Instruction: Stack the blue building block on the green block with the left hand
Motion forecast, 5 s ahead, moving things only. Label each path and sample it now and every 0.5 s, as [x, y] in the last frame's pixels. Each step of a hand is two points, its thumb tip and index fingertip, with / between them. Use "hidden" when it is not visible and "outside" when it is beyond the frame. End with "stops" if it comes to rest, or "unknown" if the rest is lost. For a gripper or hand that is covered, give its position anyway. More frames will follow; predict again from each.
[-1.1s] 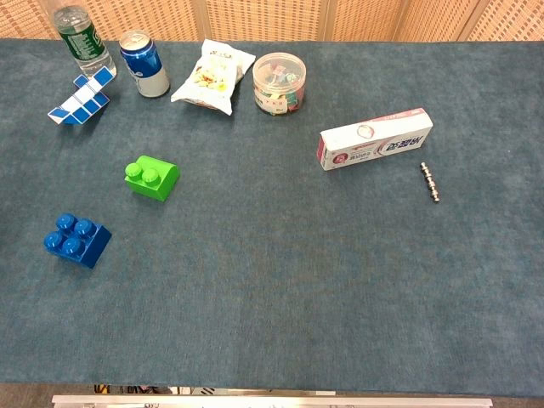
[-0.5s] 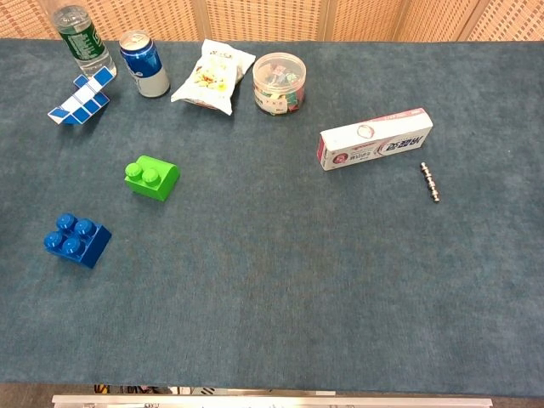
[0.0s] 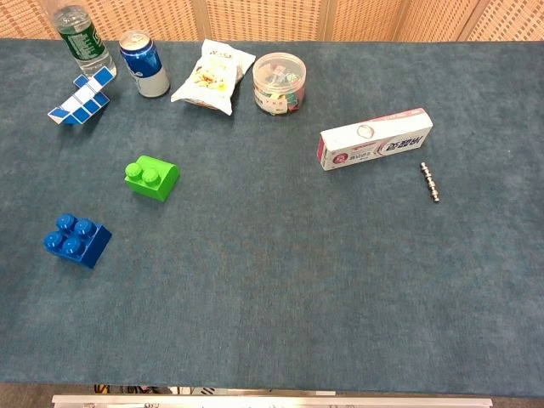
blue building block: [78, 241] [78, 241] [78, 241] [78, 241] [78, 241] [83, 235] [96, 196] [127, 171] [144, 161] [142, 156] [142, 157]
left robot hand: outside [5, 256]/[49, 186] [31, 259]/[88, 192] [44, 261]/[93, 203] [57, 262]/[95, 216] [68, 255]/[100, 215] [82, 215]/[114, 175] [111, 188]/[144, 150] [130, 177]/[161, 142] [129, 172]/[158, 136] [129, 172]/[158, 137]

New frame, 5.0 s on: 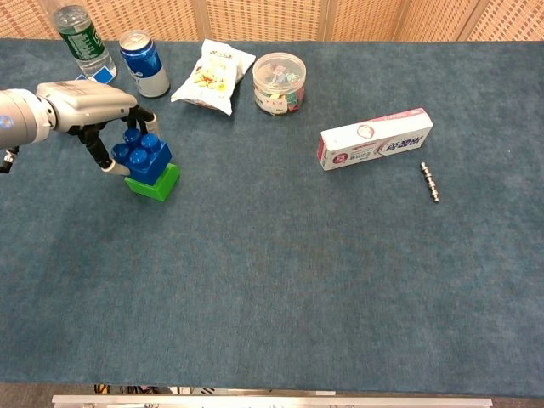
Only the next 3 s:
left robot hand: [129, 172]/[158, 137] [132, 175]/[160, 139] [132, 177]/[159, 141] [132, 177]/[158, 142] [130, 177]/[160, 137] [119, 164]/[155, 105] [83, 139]/[106, 65]

